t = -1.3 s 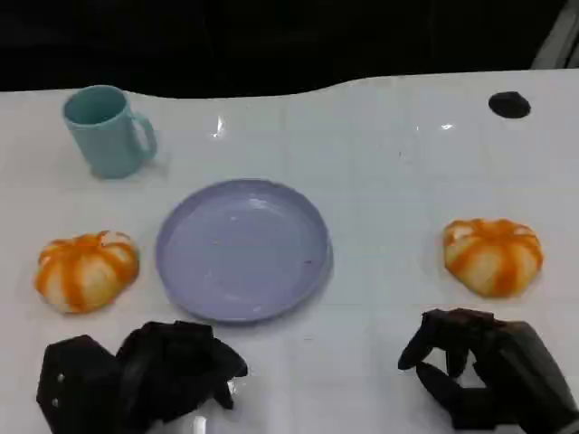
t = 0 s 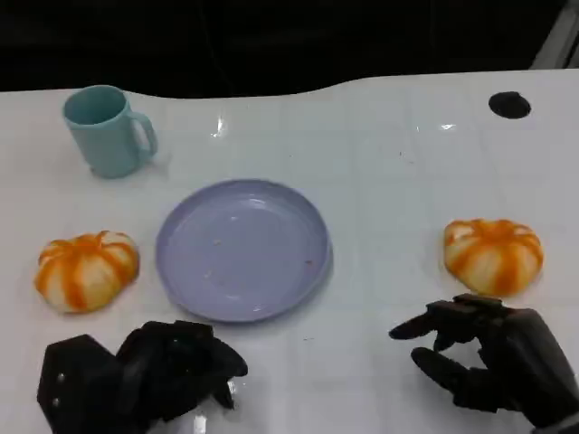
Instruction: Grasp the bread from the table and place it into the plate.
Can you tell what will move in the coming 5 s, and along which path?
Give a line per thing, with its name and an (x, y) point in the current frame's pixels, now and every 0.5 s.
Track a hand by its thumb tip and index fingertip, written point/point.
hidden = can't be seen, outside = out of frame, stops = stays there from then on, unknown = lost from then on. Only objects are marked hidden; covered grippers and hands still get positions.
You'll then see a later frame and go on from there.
orange-striped bread roll: (493, 258) (493, 258) (493, 258) (493, 258) (493, 258) (490, 258) (482, 249) (429, 227) (352, 219) (298, 220) (261, 231)
right black robot hand: (414, 354)/(392, 335) (440, 317)/(420, 250) (463, 304)/(446, 214) (474, 300)/(453, 203) (479, 301)/(454, 209) (479, 296)/(456, 231) (470, 286)/(455, 238) (420, 269)/(405, 221) (348, 262)/(328, 214) (295, 262)/(274, 214) (262, 268)/(232, 208)

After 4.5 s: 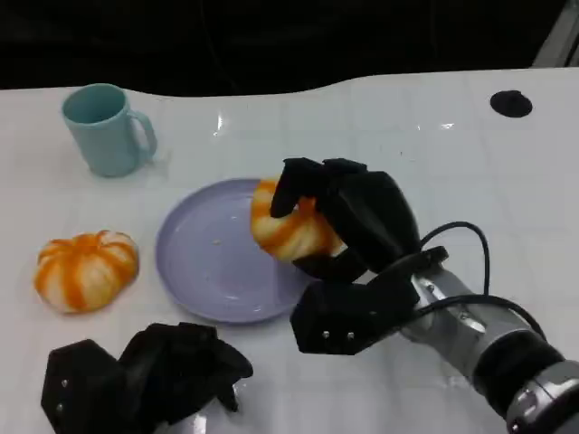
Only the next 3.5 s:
orange-striped bread roll: (298, 220) (261, 231) (230, 265) stops
right black robot hand: (295, 262)/(274, 214) (262, 268)/(232, 208) (265, 276)/(233, 190) (315, 293)/(285, 229) (365, 311)/(336, 268) (416, 336)/(393, 324) (428, 355)/(413, 352) (428, 362)/(414, 360)

